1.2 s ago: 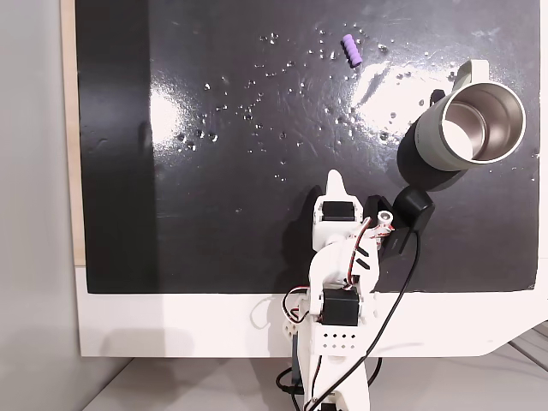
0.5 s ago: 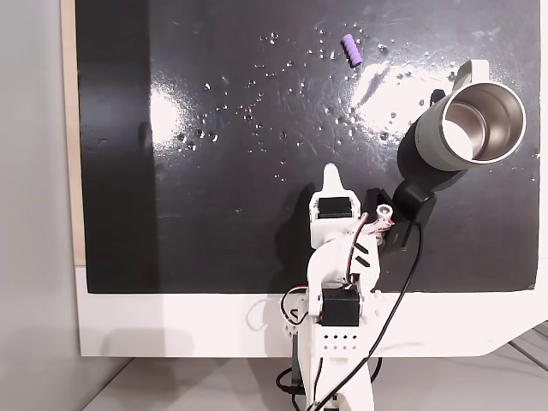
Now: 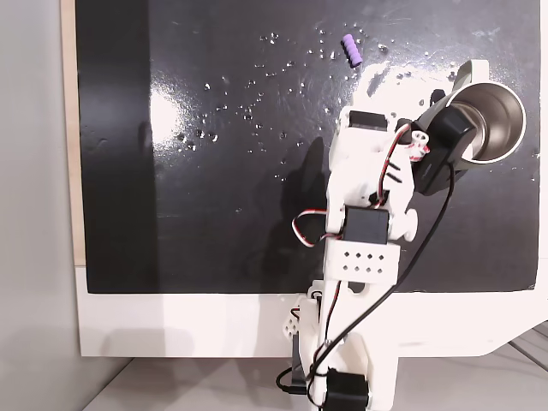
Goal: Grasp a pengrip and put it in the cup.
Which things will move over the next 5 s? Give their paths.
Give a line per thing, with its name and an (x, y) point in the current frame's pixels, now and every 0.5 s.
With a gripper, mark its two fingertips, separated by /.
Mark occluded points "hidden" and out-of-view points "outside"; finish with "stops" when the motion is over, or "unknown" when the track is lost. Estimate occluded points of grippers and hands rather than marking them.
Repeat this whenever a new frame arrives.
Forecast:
purple pen grip: (352, 51) (352, 51) (352, 51) hidden hidden hidden hidden hidden hidden hidden (368, 16)
gripper: (354, 100)/(354, 100) (353, 60)/(353, 60) (366, 52)/(366, 52) (341, 37)/(341, 37) (346, 43)/(346, 43) (348, 47)/(366, 26) (344, 58)/(361, 38) (350, 60)/(357, 52) (355, 60)/(356, 60) (340, 22)/(340, 21) (361, 13)/(362, 12)

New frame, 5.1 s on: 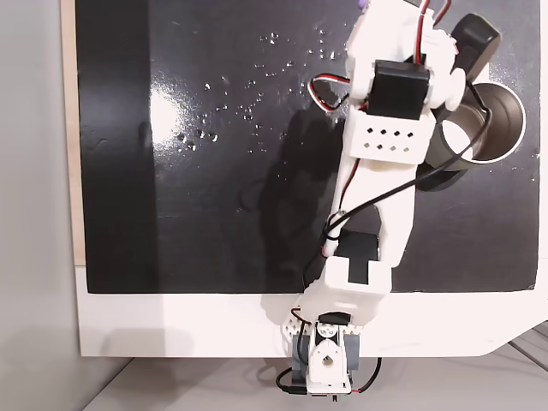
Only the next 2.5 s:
purple pen grip: (368, 16) (402, 64) (436, 111) (469, 158) (467, 140) (465, 122)
gripper: (374, 19)/(374, 18) (434, 71)/(434, 70) (474, 149)/(475, 148) (474, 158)/(475, 158) (459, 142)/(460, 141) (465, 125)/(466, 124)

